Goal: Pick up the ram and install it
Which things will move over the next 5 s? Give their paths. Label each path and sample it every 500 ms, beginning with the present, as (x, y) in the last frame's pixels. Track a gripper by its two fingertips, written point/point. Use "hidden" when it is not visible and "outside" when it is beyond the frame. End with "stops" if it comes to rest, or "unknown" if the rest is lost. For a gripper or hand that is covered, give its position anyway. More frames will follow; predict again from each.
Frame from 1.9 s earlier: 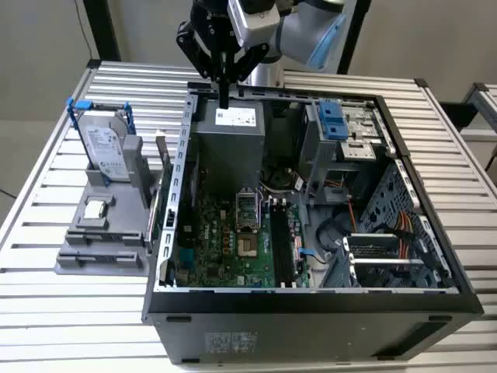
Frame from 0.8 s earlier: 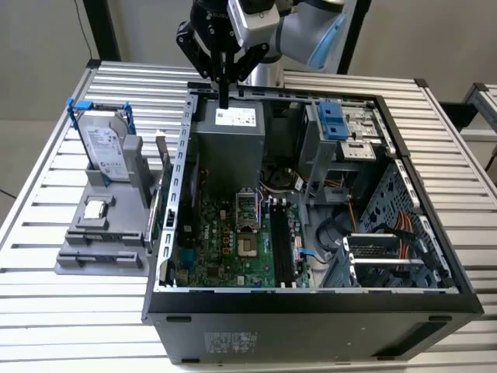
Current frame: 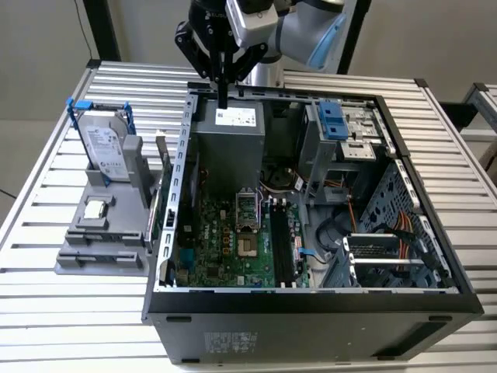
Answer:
black two-finger gripper: (221, 107)/(225, 107) (218, 107)/(223, 107) (215, 108)/(220, 108) (213, 108)/(217, 108) (210, 108)/(215, 108) (206, 108)/(211, 108) (202, 108)/(207, 108) (198, 108)/(203, 108) (194, 108)/(199, 108) (190, 108)/(195, 108) (186, 108)/(191, 108)

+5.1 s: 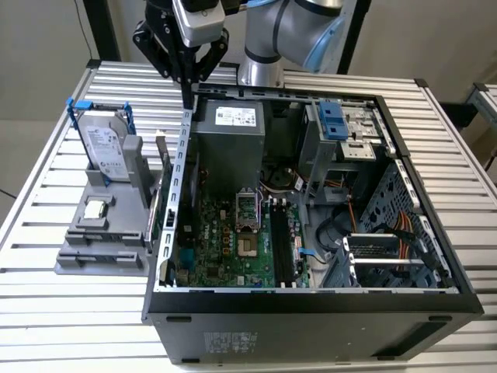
black two-finger gripper: (186, 108)/(190, 108) (182, 108)/(187, 108) (178, 109)/(183, 109) (175, 109)/(179, 109) (171, 109)/(176, 109) (168, 109)/(172, 109) (165, 109)/(170, 109) (162, 109)/(166, 109) (159, 110)/(163, 110) (155, 110)/(160, 110) (152, 110)/(157, 110)

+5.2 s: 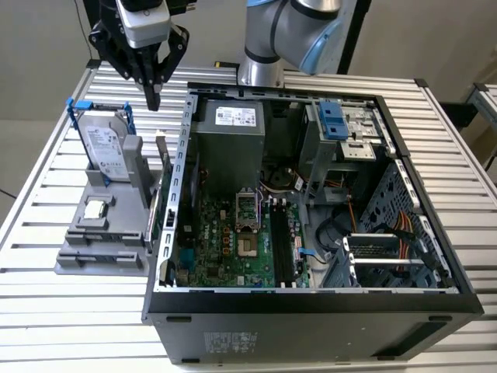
black two-finger gripper: (151, 110)/(155, 110) (148, 110)/(152, 110) (145, 110)/(150, 110) (142, 110)/(147, 110) (139, 110)/(144, 110) (136, 110)/(141, 110) (133, 110)/(138, 110) (130, 111)/(135, 111) (127, 111)/(132, 111) (125, 111)/(129, 111) (121, 111)/(126, 111)

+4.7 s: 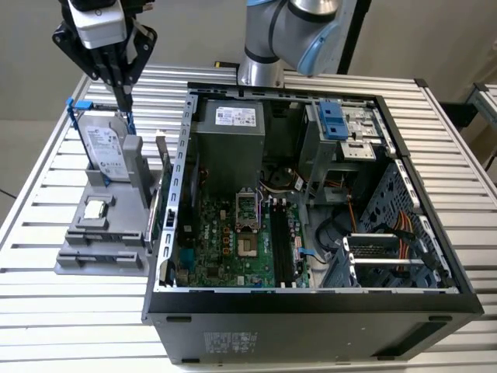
black two-finger gripper: (123, 111)/(128, 111) (120, 111)/(125, 111) (117, 111)/(122, 111) (115, 111)/(119, 111) (111, 111)/(116, 111) (108, 111)/(113, 111) (105, 111)/(110, 111) (102, 111)/(107, 111) (99, 112)/(104, 112) (96, 112)/(100, 112) (92, 112)/(97, 112)

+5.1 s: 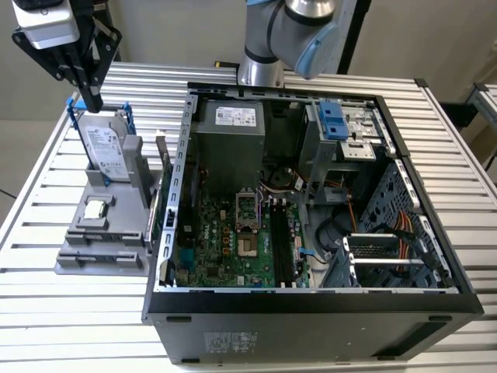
black two-finger gripper: (92, 112)/(96, 112) (88, 112)/(92, 112) (84, 112)/(89, 112) (80, 112)/(85, 112) (76, 113)/(81, 113) (73, 113)/(77, 113) (69, 113)/(74, 113) (65, 113)/(70, 113) (62, 113)/(67, 113) (58, 113)/(62, 113) (55, 113)/(60, 113)

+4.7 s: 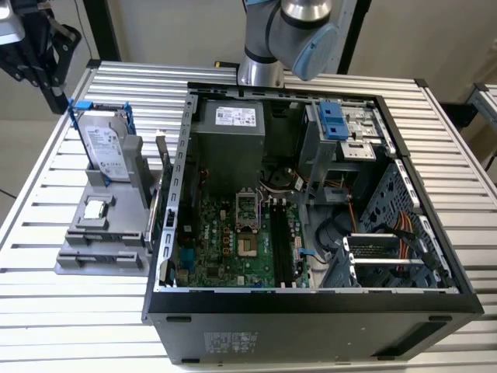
black two-finger gripper: (57, 113)/(61, 113) (54, 113)/(59, 113) (53, 114)/(58, 114) (54, 114)/(59, 114) (56, 116)/(60, 116) (57, 117)/(62, 117) (58, 119)/(62, 119) (59, 121)/(63, 121) (59, 123)/(64, 123) (60, 126)/(65, 126) (60, 129)/(65, 129)

